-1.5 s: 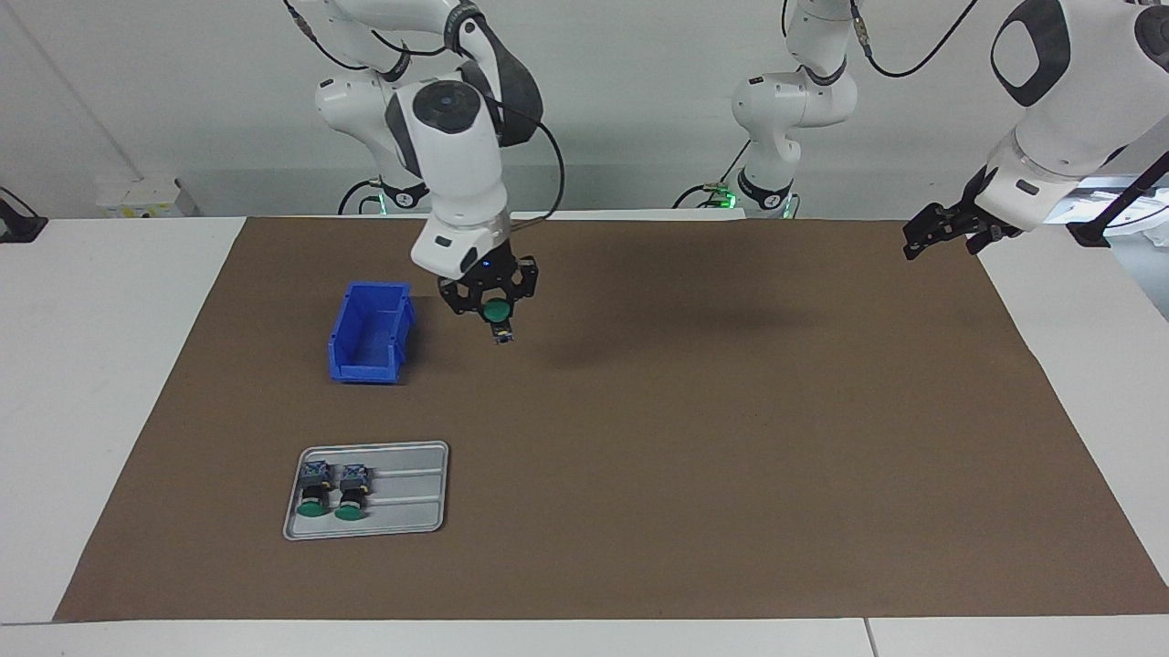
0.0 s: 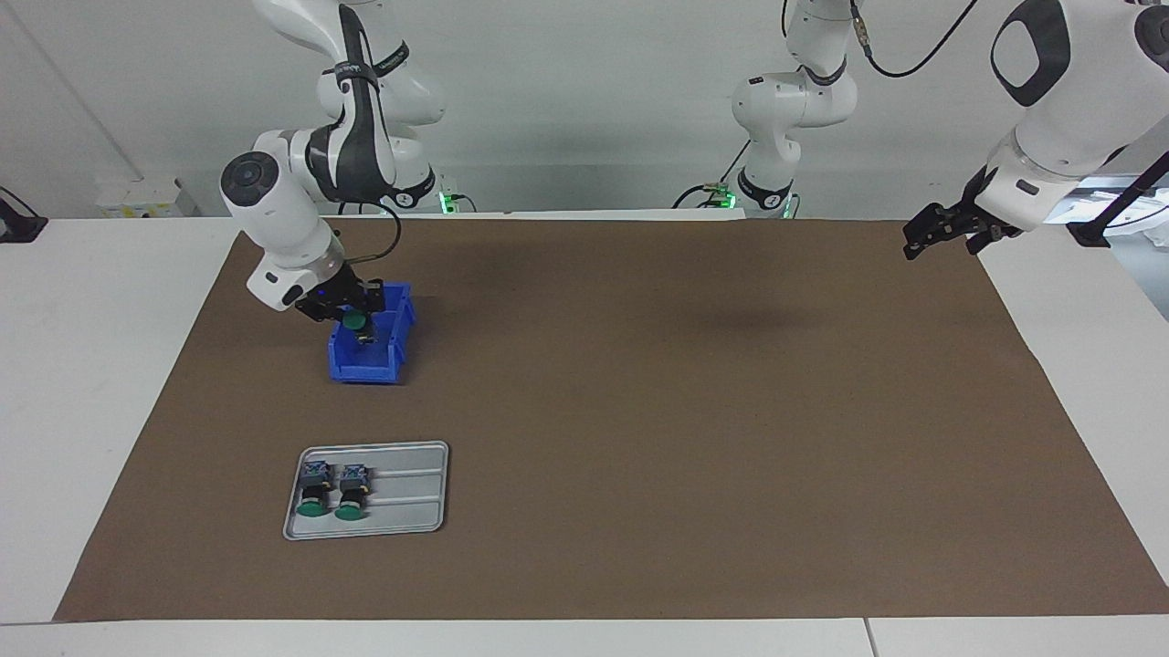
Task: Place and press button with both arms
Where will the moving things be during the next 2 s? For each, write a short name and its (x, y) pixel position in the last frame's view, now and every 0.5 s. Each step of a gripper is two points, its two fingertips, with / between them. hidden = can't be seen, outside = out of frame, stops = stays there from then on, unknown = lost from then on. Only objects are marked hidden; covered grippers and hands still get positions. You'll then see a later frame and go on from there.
robot's right gripper: (352, 326)/(371, 323) (341, 328)/(378, 323) (295, 282)/(354, 272) (245, 231)/(313, 222) (248, 240)/(318, 235)

